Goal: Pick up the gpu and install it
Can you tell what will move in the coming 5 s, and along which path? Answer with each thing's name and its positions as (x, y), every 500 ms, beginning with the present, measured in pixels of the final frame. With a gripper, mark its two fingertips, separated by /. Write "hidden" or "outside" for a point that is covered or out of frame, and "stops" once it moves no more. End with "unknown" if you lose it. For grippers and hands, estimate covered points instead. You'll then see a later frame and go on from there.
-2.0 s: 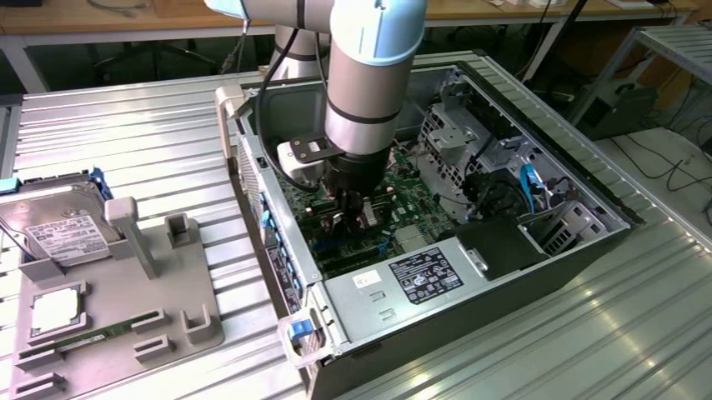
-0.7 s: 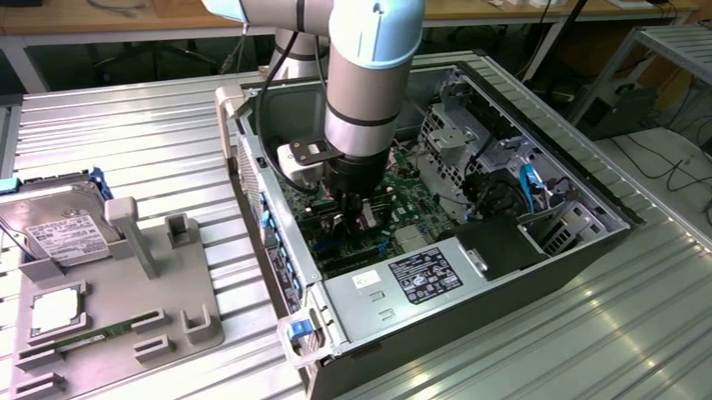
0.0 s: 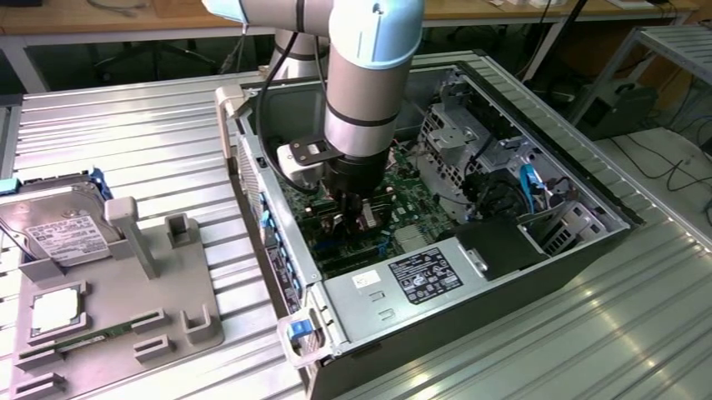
gripper: (341, 229)/(345, 238) (341, 229)/(345, 238) (340, 228)/(345, 238) (341, 222)/(348, 235) (343, 213)/(350, 227) (346, 203)/(353, 217) (348, 202)/(353, 212) (350, 207)/(350, 207) (350, 207)/(350, 207) (344, 209)/(344, 209) (335, 211)/(335, 211)

